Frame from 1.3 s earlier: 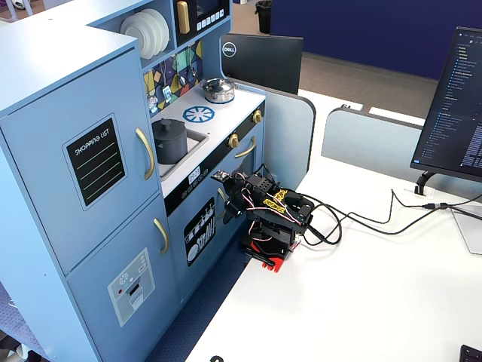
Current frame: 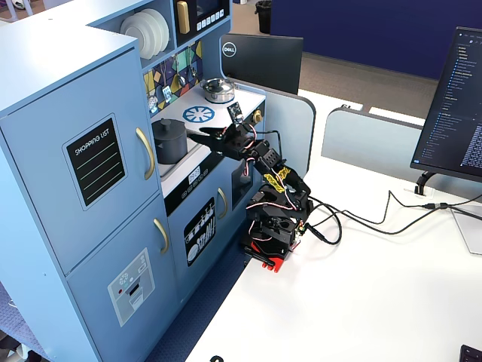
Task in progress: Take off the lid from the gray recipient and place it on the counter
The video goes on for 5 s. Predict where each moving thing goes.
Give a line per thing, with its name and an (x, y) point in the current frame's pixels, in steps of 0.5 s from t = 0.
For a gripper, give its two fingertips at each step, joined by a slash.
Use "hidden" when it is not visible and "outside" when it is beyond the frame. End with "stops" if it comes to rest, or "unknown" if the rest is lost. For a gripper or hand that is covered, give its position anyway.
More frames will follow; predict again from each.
gray pot lid: (168, 128) (168, 128) (168, 128) (168, 128) (168, 128) (172, 125) (181, 118) (190, 110) (197, 111) (203, 117) (209, 123)
black robot gripper: (187, 135)/(200, 129) (175, 134)/(188, 125) (166, 134)/(180, 124) (161, 133)/(174, 123) (159, 131)/(168, 124) (164, 126)/(168, 122) (174, 117)/(178, 113) (185, 108)/(188, 105) (193, 109)/(196, 106) (198, 115)/(202, 112) (204, 121)/(209, 118)

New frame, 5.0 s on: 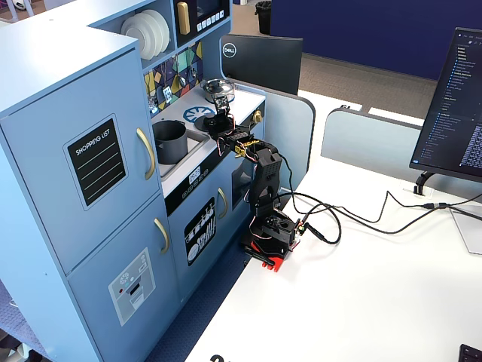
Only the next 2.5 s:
black robot gripper: (204, 121)/(209, 118) (202, 120)/(215, 116) (199, 117)/(218, 112) (203, 136)/(219, 132) (213, 173)/(219, 168) (222, 209)/(219, 204)

